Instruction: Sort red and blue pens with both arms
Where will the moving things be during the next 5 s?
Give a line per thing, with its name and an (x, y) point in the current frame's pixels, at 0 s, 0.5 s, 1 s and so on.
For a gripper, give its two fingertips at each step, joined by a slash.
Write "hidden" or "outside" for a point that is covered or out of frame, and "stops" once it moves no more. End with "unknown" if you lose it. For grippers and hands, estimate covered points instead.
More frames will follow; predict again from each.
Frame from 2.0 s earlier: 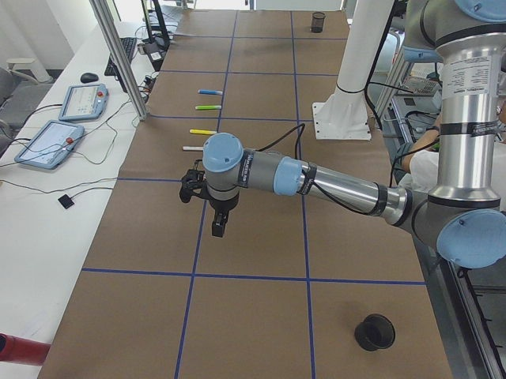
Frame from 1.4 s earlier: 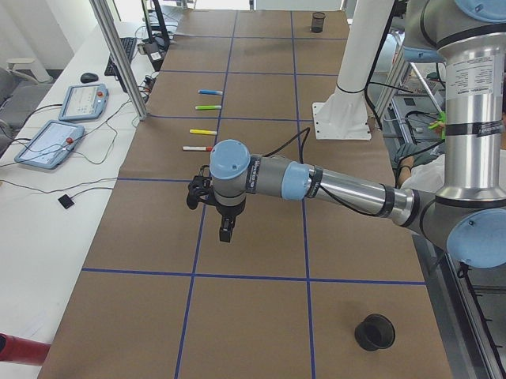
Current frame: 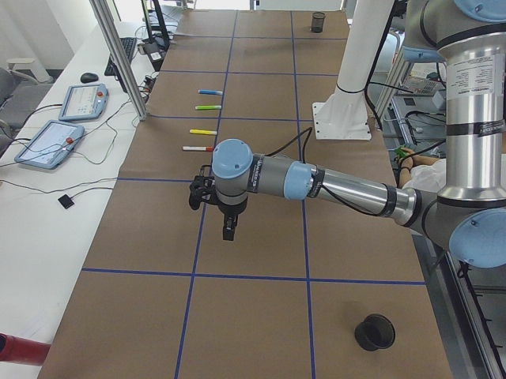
robot's left gripper: (230, 236)/(234, 209) (228, 235)/(233, 208) (228, 235)/(233, 208) (225, 230)/(231, 204) (209, 197)/(218, 175) (197, 165)/(205, 147) (195, 154)/(201, 138) (192, 147)/(196, 133) (188, 147)/(192, 134) (188, 151)/(191, 139) (188, 152)/(191, 142)
robot's right gripper: (257, 7)/(255, 2) (257, 8)/(255, 3) (256, 12)/(254, 7) (257, 14)/(254, 9) (257, 14)/(254, 9) (257, 14)/(255, 9) (257, 14)/(255, 10) stops

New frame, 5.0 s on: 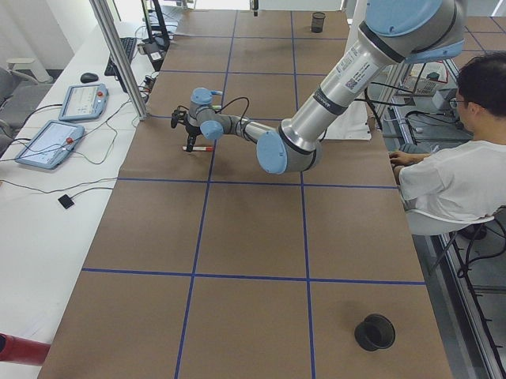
white pen with red cap: (198, 148) (198, 148) (198, 148) (201, 158) (205, 170) (210, 182) (232, 224) (263, 272) (311, 313) (332, 319) (352, 324)
robot's left gripper: (188, 152)/(191, 142) (189, 152)/(190, 145) (189, 151)/(190, 147) (188, 144)/(188, 141) (189, 144)/(190, 141) (198, 178)/(198, 175) (220, 229)/(219, 225) (255, 279)/(254, 274) (305, 320)/(303, 313) (341, 332)/(339, 325) (357, 335)/(355, 328)

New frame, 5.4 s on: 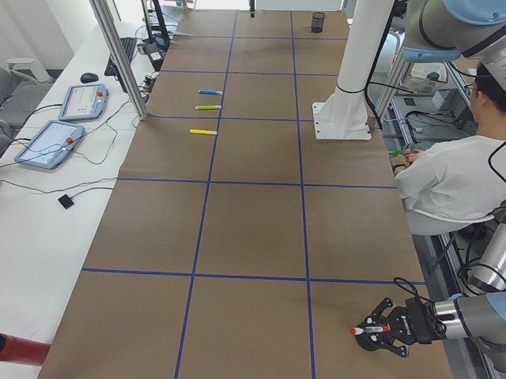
white pen with red cap: (371, 329) (369, 334) (371, 334) (371, 332) (365, 330) (363, 327) (370, 326) (377, 325) (382, 325) (384, 326) (380, 328)
robot's left gripper: (360, 334)/(358, 328) (357, 338)/(355, 331) (363, 342)/(361, 335) (364, 337)/(363, 330) (359, 332)/(359, 325) (353, 329)/(353, 323) (358, 325)/(358, 319) (371, 326)/(370, 319) (383, 325)/(381, 318) (380, 329)/(378, 322) (373, 333)/(371, 326)

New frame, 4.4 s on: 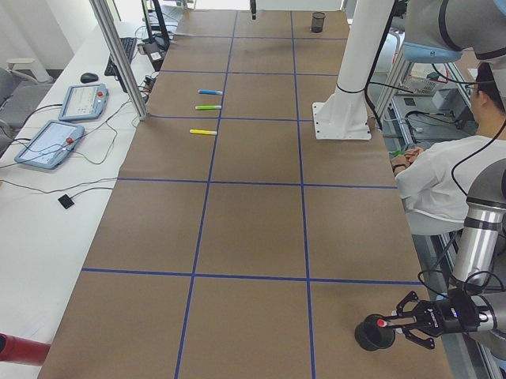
white pen with red cap: (386, 325) (381, 328) (377, 331) (373, 337) (375, 335) (378, 332) (382, 328) (380, 327) stops
robot's left gripper: (382, 327)/(380, 321) (374, 333)/(372, 326) (373, 331)/(371, 325) (373, 330)/(371, 322) (379, 340)/(372, 308) (351, 329)/(348, 294) (311, 307)/(312, 272) (267, 296)/(269, 263) (227, 278)/(229, 248) (217, 259)/(220, 232) (213, 243)/(216, 219)
robot's right gripper: (254, 21)/(253, 15) (254, 21)/(253, 15) (254, 22)/(253, 15) (254, 22)/(253, 15) (254, 21)/(253, 15) (254, 21)/(252, 14) (253, 20)/(252, 14) (252, 20)/(251, 14) (252, 21)/(251, 14) (249, 24)/(248, 18) (237, 38)/(237, 31)

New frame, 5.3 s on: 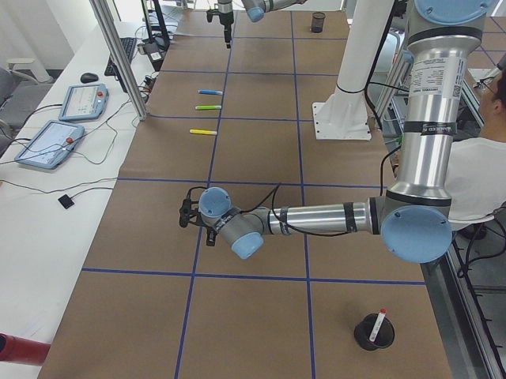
blue pen: (210, 92) (210, 92) (210, 92) (210, 92) (210, 92) (210, 92) (210, 92) (210, 85) (214, 66) (225, 45) (247, 29)
robot's left gripper: (211, 239)/(215, 216) (200, 244)/(207, 221) (190, 249)/(201, 227) (190, 250)/(201, 227) (190, 249)/(201, 226) (190, 248)/(201, 226) (189, 247)/(201, 225) (190, 246)/(202, 224) stops
robot's right gripper: (229, 49)/(230, 42) (226, 61)/(228, 53) (219, 70)/(222, 63) (210, 84)/(213, 76) (207, 93)/(210, 85) (205, 95)/(208, 89) (205, 96)/(207, 92) (203, 91)/(203, 89) (209, 70)/(210, 68) (220, 47)/(221, 46) (236, 28)/(236, 27)

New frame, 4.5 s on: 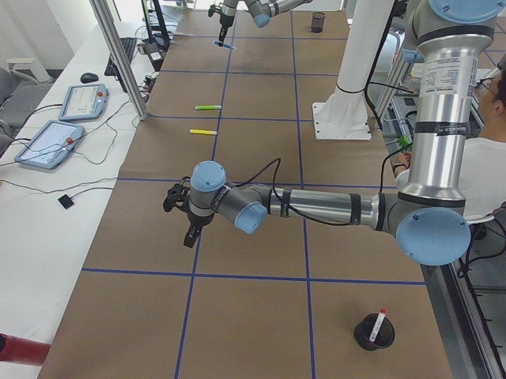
blue pen: (225, 45) (247, 29) (269, 13) (289, 2) (304, 4) (310, 8) (312, 10) (313, 12) (314, 16) (320, 21) (320, 21)
robot's right gripper: (220, 48)/(221, 46) (236, 28)/(236, 27) (260, 7)/(260, 6) (286, 0)/outside (301, 2)/(301, 1) (306, 5)/(305, 4) (307, 7)/(307, 6) (309, 10)/(309, 8) (310, 11)/(309, 9) (310, 11)/(308, 5) outside

